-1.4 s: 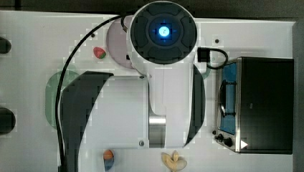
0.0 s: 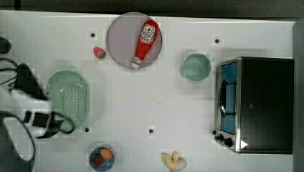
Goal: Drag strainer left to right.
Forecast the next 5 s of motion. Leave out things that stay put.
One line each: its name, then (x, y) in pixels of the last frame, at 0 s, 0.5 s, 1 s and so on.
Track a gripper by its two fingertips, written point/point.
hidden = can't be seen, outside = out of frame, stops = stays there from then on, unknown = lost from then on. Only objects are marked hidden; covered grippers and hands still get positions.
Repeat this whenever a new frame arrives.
green oval strainer: (67, 100) (67, 100) (68, 100) (70, 100) (72, 99) (77, 99) (93, 99) (113, 101) (133, 102) (149, 103) (165, 104)
gripper: (53, 121)/(37, 95) (41, 122)/(33, 97) (63, 115)/(61, 94) (76, 109)/(77, 90) (82, 110)/(83, 91) (91, 109)/(92, 89) (110, 112)/(112, 93) (128, 111)/(129, 93) (146, 111)/(145, 92) (166, 109)/(165, 91) (177, 112)/(175, 93)

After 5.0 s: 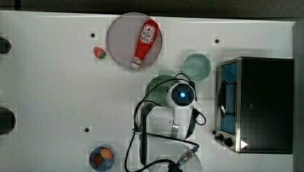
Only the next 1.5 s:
gripper: (176, 112)/(174, 93) (159, 110)/(152, 90) (151, 105)/(131, 83) (164, 143)/(139, 118)

